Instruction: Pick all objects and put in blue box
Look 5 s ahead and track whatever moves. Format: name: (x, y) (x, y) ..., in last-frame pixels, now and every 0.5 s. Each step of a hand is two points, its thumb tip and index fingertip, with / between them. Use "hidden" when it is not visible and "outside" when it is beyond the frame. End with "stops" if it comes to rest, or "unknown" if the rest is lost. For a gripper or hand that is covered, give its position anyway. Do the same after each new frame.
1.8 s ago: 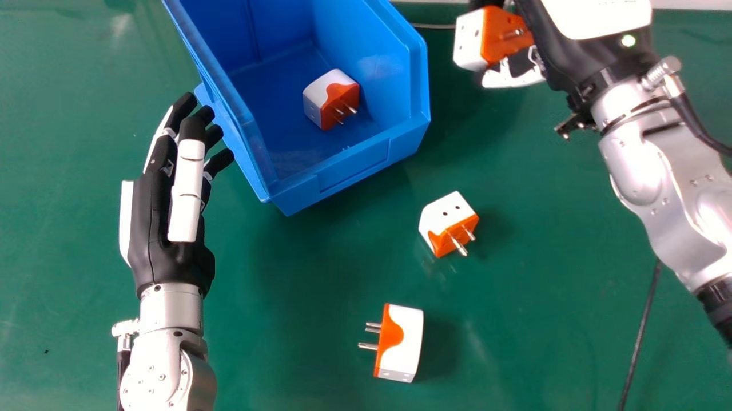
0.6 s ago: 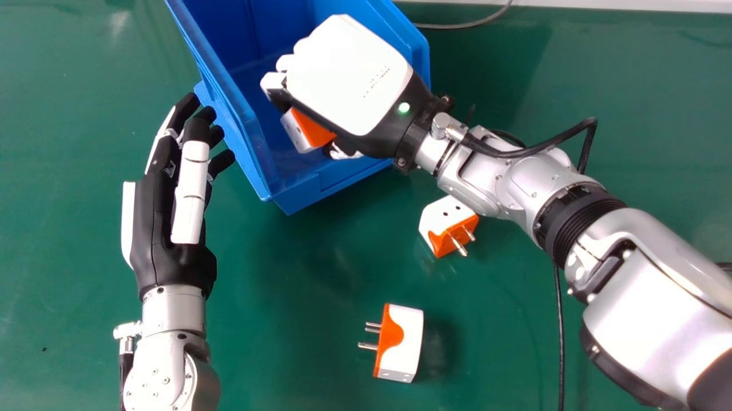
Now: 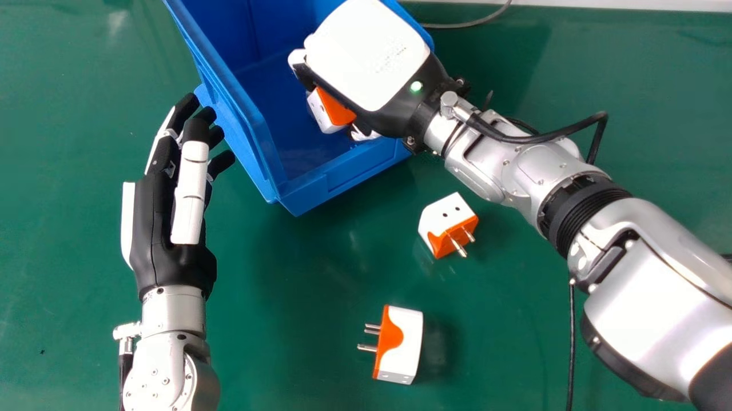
white and orange plug adapter: (336, 105) (342, 116) (347, 126) stops
right robot hand: (352, 135)/(307, 85) (358, 128)/(311, 63) (364, 120)/(315, 41) (383, 166)/(344, 57) (412, 248)/(390, 99) (421, 261)/(392, 120) (431, 274)/(393, 141) (440, 287)/(395, 162) (457, 295)/(401, 182) (471, 289)/(405, 181) (478, 272)/(402, 179)

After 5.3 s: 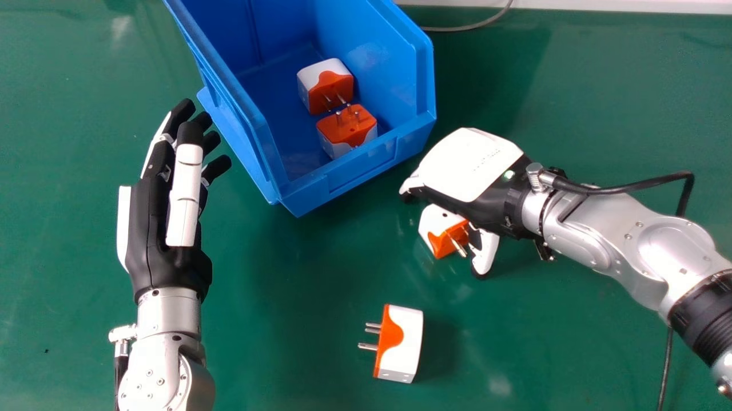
white and orange plug adapter: (448, 225) (444, 224) (444, 223) (441, 218) (439, 212) (440, 215) (441, 217) (437, 194) (426, 161) (405, 135) (378, 111)
right robot hand: (479, 273)/(406, 198) (467, 267)/(406, 203) (464, 266)/(409, 208) (463, 257)/(414, 198) (462, 249)/(419, 188) (464, 253)/(419, 191) (465, 255)/(419, 193) (459, 233)/(417, 170) (444, 204)/(407, 134) (423, 179)/(385, 107) (397, 154)/(358, 84)

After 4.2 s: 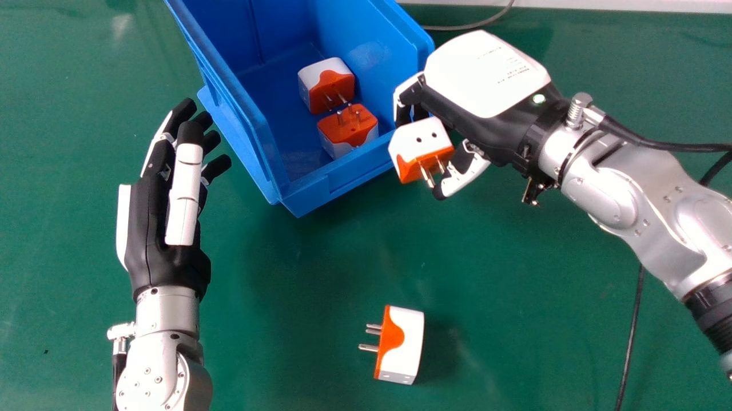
white and orange plug adapter: (421, 150) (394, 126) (367, 102) (340, 78) (298, 76) (257, 75) (232, 74) stops
right robot hand: (438, 194)/(401, 121) (413, 169)/(374, 98) (387, 144)/(347, 75) (361, 119)/(319, 51) (358, 109)/(316, 48) (355, 99)/(314, 44) (349, 88)/(310, 34) (350, 78)/(320, 15) (372, 86)/(354, 12) (391, 127)/(380, 43) (392, 200)/(376, 116)

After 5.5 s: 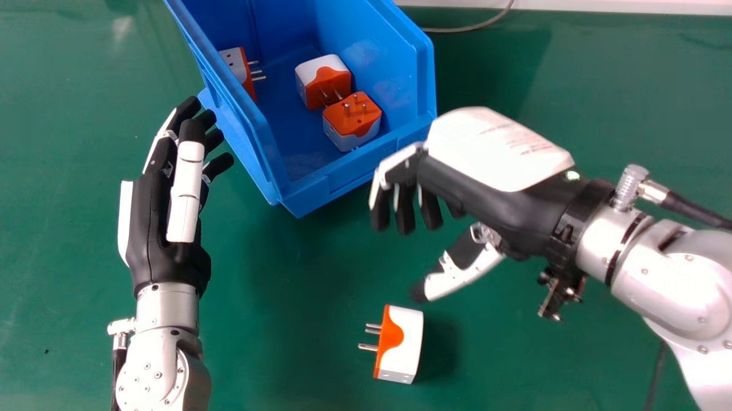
left robot hand: (192, 122)/(193, 99) (192, 120)/(190, 97) (186, 121)/(184, 99) (186, 121)/(183, 98) (183, 120)/(181, 98) (181, 119)/(181, 97) (180, 115)/(180, 92) stops
right robot hand: (416, 295)/(379, 225) (455, 346)/(392, 259) (460, 377)/(365, 208) (447, 402)/(340, 233) (438, 410)/(322, 275) (439, 410)/(320, 304) (440, 410)/(332, 296) (436, 410)/(335, 304) (431, 410)/(341, 328) (423, 410)/(344, 347) (406, 403)/(339, 341)

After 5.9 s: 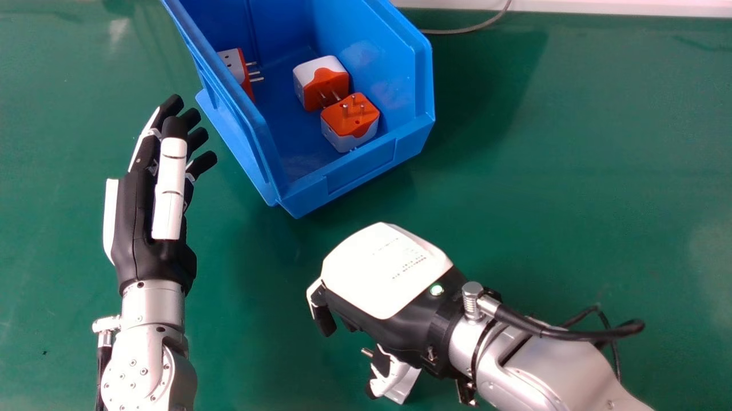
white and orange plug adapter: (401, 364) (417, 366) (432, 368) (436, 366) (437, 363) (439, 360) (412, 354) (379, 347) (352, 341) stops
right robot hand: (374, 392)/(328, 331) (398, 400)/(348, 343) (422, 409)/(368, 355) (427, 410)/(362, 334) (428, 410)/(349, 305) (429, 410)/(336, 276) (435, 403)/(340, 261) (442, 394)/(347, 250) (442, 390)/(344, 245) (414, 408)/(303, 268) (409, 405)/(299, 271)

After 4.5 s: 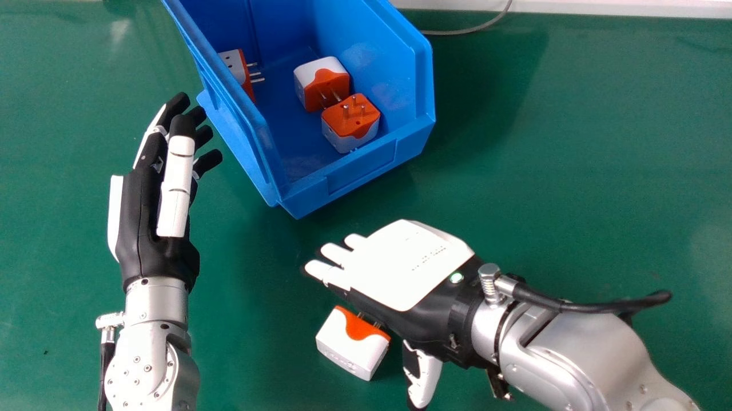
right robot hand: (414, 408)/(303, 268) (409, 405)/(299, 271) (402, 407)/(291, 282) (394, 408)/(284, 292) (394, 410)/(284, 309) (397, 410)/(288, 325) (396, 410)/(291, 328) (396, 410)/(293, 331) (392, 409)/(297, 335) (383, 405)/(302, 337) (373, 401)/(307, 340)

